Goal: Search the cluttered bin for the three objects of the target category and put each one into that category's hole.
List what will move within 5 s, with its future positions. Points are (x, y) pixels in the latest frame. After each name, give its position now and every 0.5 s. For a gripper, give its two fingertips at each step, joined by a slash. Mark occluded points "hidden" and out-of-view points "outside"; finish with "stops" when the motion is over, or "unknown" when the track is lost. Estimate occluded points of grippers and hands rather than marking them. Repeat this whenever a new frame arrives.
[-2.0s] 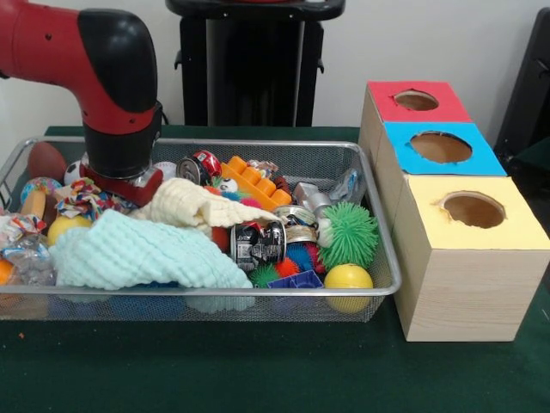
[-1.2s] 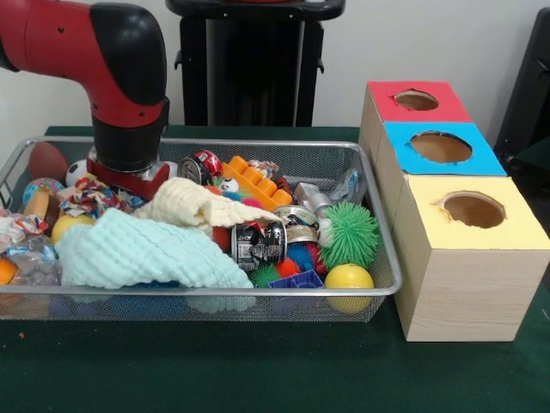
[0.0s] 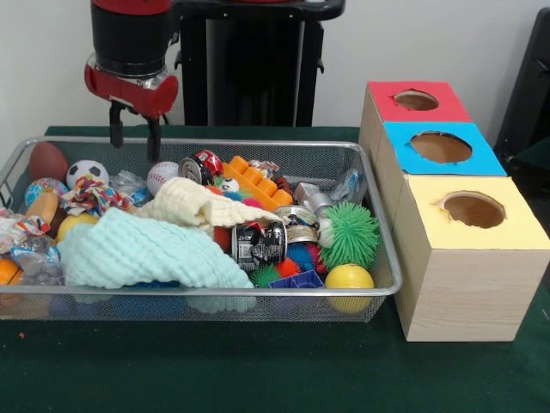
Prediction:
cream cloth: (196, 208) (196, 208) (196, 208) (196, 208) (196, 208) (196, 208) (196, 208) (195, 208) (188, 207) (163, 207) (142, 205)
orange toy brick: (255, 185) (255, 185) (255, 185) (255, 185) (255, 185) (256, 186) (254, 189) (249, 193) (245, 195) (242, 199) (237, 204)
crumpled multicolored paper: (95, 198) (95, 198) (95, 198) (95, 198) (95, 198) (95, 198) (95, 198) (95, 198) (94, 198) (84, 197) (67, 196)
green spiky toy: (220, 194) (220, 194) (220, 194) (220, 194) (220, 194) (220, 194) (220, 199) (220, 204) hidden (200, 214) (182, 208)
yellow tennis ball: (77, 233) (77, 233) (77, 233) (77, 233) (77, 233) (77, 233) (77, 233) (77, 233) (77, 233) (74, 233) (65, 233)
gripper: (142, 160)/(116, 149) (157, 171)/(130, 161) (188, 178)/(161, 169) (218, 179)/(191, 169) (238, 178)/(211, 168) (254, 179)/(228, 168) (270, 187)/(245, 176) (243, 218)/(221, 206) (227, 228)/(206, 216) (189, 237)/(169, 225) (153, 231)/(133, 221)

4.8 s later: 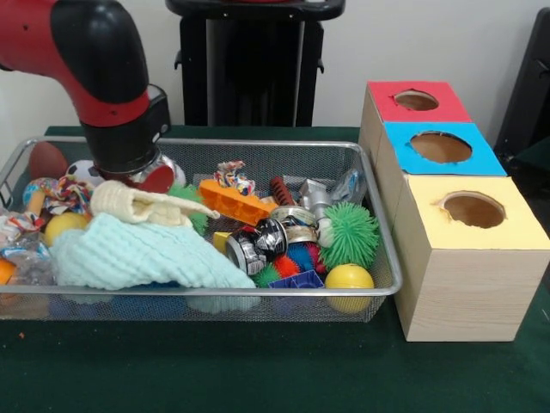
cream cloth: (143, 206) (140, 205) (139, 205) (138, 205) (147, 206) (168, 212) (181, 206) stops
orange toy brick: (237, 203) (235, 206) (235, 206) (235, 206) (240, 207) (251, 211) (263, 209) stops
crumpled multicolored paper: (69, 196) (64, 195) (63, 195) (62, 195) (67, 196) (81, 198) stops
green spiky toy: (183, 209) (180, 207) (180, 206) (180, 207) (186, 207) (206, 215) (225, 201) stops
gripper: (156, 232)/(136, 221) (155, 229)/(134, 221) (155, 228)/(133, 221) (154, 230)/(131, 223) (167, 234)/(143, 227) (200, 249)/(173, 243) (245, 226)/(218, 217) (256, 183)/(229, 173) (212, 157)/(187, 145) (150, 152)/(129, 139) (111, 166)/(92, 152)

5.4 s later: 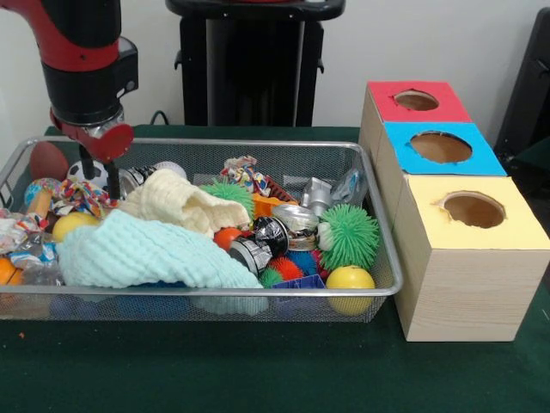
cream cloth: (181, 205) (182, 205) (180, 204) (180, 204) (180, 204) (183, 204) (193, 200) (206, 197) (218, 194) (226, 197) (230, 198)
mint green cloth: (156, 259) (156, 259) (156, 259) (156, 259) (156, 259) (158, 259) (165, 258) (173, 258) (177, 257) stops
crushed black can: (259, 245) (259, 245) (259, 245) (259, 245) (259, 245) (259, 245) (260, 245) (263, 245) (266, 245) (269, 245) (271, 245)
crumpled multicolored paper: (84, 199) (82, 199) (72, 199) (61, 200) (59, 201) (62, 214) (80, 216) (103, 213) (131, 207) (162, 200) (166, 199)
yellow tennis ball: (75, 232) (74, 232) (72, 233) (69, 235) (69, 236) (69, 245) (75, 247) (81, 247) (86, 246) stops
tan round disc: (39, 209) (39, 209) (38, 209) (36, 209) (36, 209) (41, 210) (51, 215) (59, 219) stops
gripper: (106, 193)/(87, 179) (113, 218)/(93, 204) (105, 225)/(85, 211) (98, 226)/(78, 213) (97, 230)/(76, 217) (104, 242)/(82, 230) (128, 255)/(103, 243) (144, 251)/(119, 238) (169, 246)/(145, 233) (195, 244)/(172, 230) (203, 242)/(180, 227)

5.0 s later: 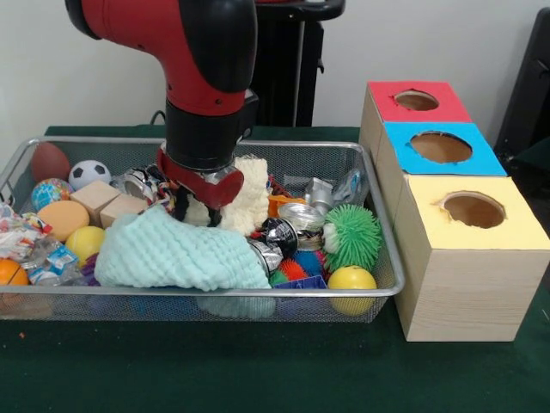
cream cloth: (230, 198) (237, 202) (250, 222) (262, 226) (265, 219) (255, 217) stops
crushed black can: (271, 245) (272, 246) (291, 245) (311, 247) (315, 246) stops
crumpled multicolored paper: (166, 199) (180, 205) (224, 221) (254, 229) (250, 227) (222, 227) stops
gripper: (203, 242)/(181, 227) (215, 245)/(194, 229) (253, 258)/(231, 241) (292, 268)/(271, 252) (295, 262)/(276, 245) (244, 219)/(228, 202) (156, 157)/(144, 139) (77, 167)/(70, 149) (73, 190)/(63, 173) (82, 205)/(68, 189) (76, 211)/(62, 195)

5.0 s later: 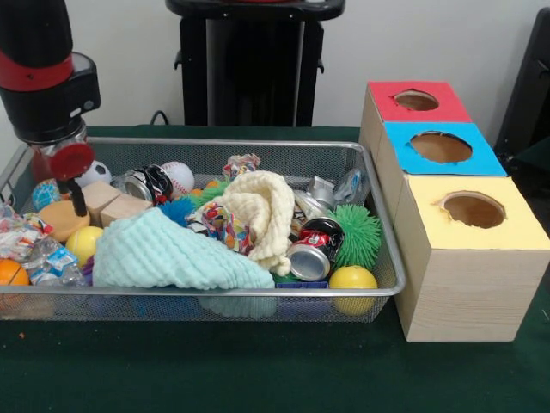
gripper: (76, 211)/(62, 195) (83, 203)/(68, 188) (114, 201)/(96, 186) (143, 205)/(123, 191) (179, 205)/(158, 192) (206, 191)/(185, 179) (216, 174)/(197, 162) (215, 182)/(197, 170) (210, 187)/(192, 175) (209, 188)/(191, 175) (205, 190)/(187, 176)

